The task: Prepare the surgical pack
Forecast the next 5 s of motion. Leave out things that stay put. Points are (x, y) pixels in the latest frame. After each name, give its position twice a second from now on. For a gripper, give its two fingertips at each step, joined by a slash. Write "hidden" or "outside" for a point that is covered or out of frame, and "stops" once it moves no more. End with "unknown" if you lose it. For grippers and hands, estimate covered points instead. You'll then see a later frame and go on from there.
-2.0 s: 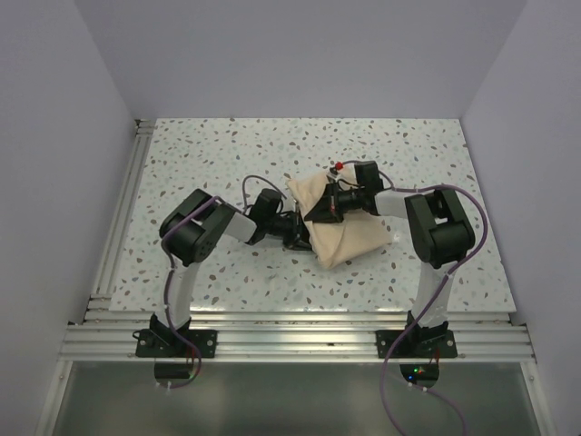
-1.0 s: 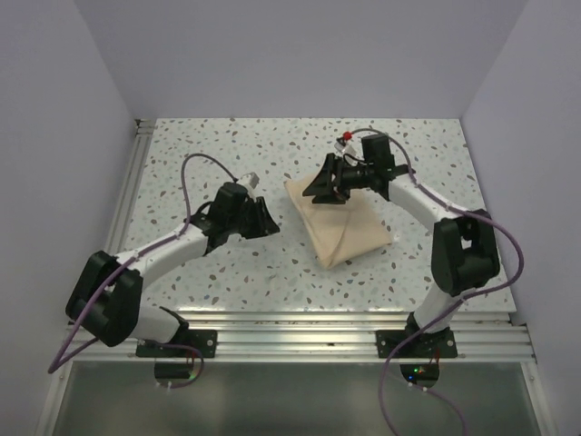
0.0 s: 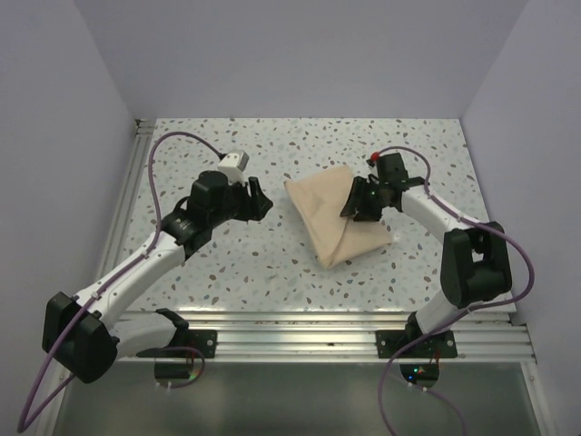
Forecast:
beige cloth wrap: (339, 216) (330, 219) (322, 223) (320, 223) (320, 223) (321, 224) (323, 234) stops
robot's left gripper: (255, 200)/(271, 203) (249, 201)/(266, 203) (244, 190)/(262, 190) (273, 182)/(290, 185) (302, 164)/(317, 169) (309, 177)/(314, 179) (268, 212)/(270, 211) (238, 244)/(261, 240) (260, 195)/(281, 197) (282, 182)/(300, 186) (265, 212)/(283, 212)
robot's right gripper: (342, 214)/(354, 218) (319, 222)/(319, 222) (278, 237)/(293, 231) (330, 235)/(349, 237) (349, 243)/(371, 253) (349, 245)/(361, 251) (353, 226)/(369, 233) (356, 216)/(373, 221) (345, 252)/(352, 253) (343, 257)/(347, 257) (350, 238)/(354, 239)

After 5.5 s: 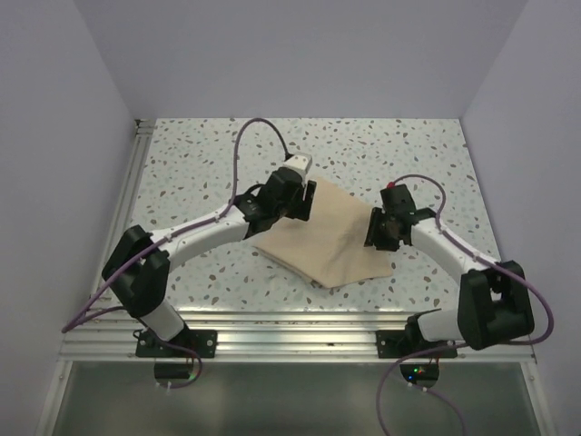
beige cloth wrap: (325, 236) (325, 236) (325, 236) (325, 236) (325, 236) (326, 236) (324, 234) (316, 230) (316, 228) (320, 226) (320, 223)
robot's left gripper: (289, 199)/(309, 205) (330, 219)/(345, 229) (326, 225)/(340, 235) (326, 220)/(341, 231) (331, 226)/(344, 236) (333, 235)/(341, 242) (333, 235)/(338, 239) (320, 230)/(323, 233) (319, 224)/(321, 227) (321, 222)/(323, 224) (325, 216)/(326, 218)
robot's right gripper: (366, 244)/(376, 247) (370, 249)/(380, 252) (360, 250)/(360, 250) (369, 261)/(369, 261) (375, 266)/(375, 266) (374, 266)/(374, 266) (374, 266)/(374, 266) (367, 259)/(367, 259) (354, 255)/(358, 257) (346, 249)/(348, 251) (333, 240)/(336, 242)

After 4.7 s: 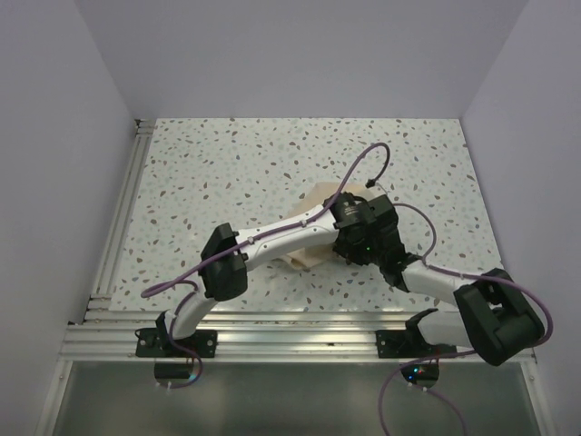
beige cloth wrap: (320, 223) (320, 223) (299, 226) (299, 226) (299, 226) (299, 226) (299, 226) (300, 225) stops
robot's left gripper: (324, 216)/(326, 219) (325, 215)/(326, 217) (322, 206)/(322, 206) (322, 215)/(326, 218) (298, 212)/(305, 218) (258, 183)/(270, 185) (262, 196)/(271, 198) (271, 192)/(278, 193) (281, 187)/(288, 189) (265, 191)/(276, 194) (251, 206)/(262, 208)
robot's right gripper: (335, 248)/(337, 249) (329, 237)/(331, 238) (329, 231)/(329, 231) (333, 230)/(334, 230) (358, 234)/(360, 234) (345, 223)/(346, 223) (340, 210)/(340, 210) (337, 201)/(337, 201) (341, 211)/(341, 211) (357, 223)/(358, 223) (348, 259)/(348, 259)

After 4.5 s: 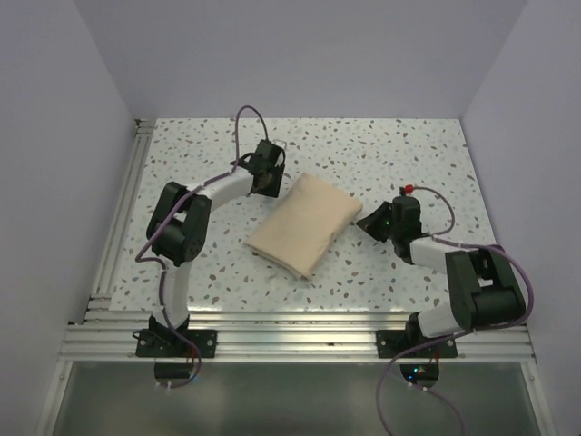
robot's left gripper: (265, 191)/(276, 194) (251, 206)/(262, 208) (251, 221)/(261, 222) (253, 221)/(262, 223) (247, 218)/(257, 220) (269, 185)/(278, 188) (290, 172)/(299, 176) (288, 185)/(296, 188) (240, 197)/(251, 199) (236, 225)/(245, 227) (250, 232)/(260, 234)
robot's right gripper: (357, 223)/(358, 223) (348, 259)/(348, 259) (331, 274)/(331, 274) (304, 276)/(304, 276) (332, 272)/(332, 272) (369, 242)/(369, 242) (362, 229)/(362, 229) (365, 230)/(365, 230) (328, 270)/(328, 270) (313, 292)/(313, 292) (299, 282)/(299, 282)

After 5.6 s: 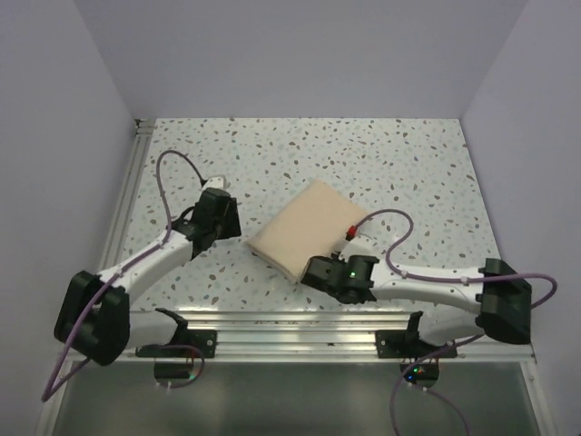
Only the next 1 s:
robot's left gripper: (218, 228)/(237, 226) (205, 240)/(234, 237) (214, 246)/(241, 245)
robot's right gripper: (332, 280)/(334, 281) (350, 257)/(381, 254) (350, 257)/(383, 252)

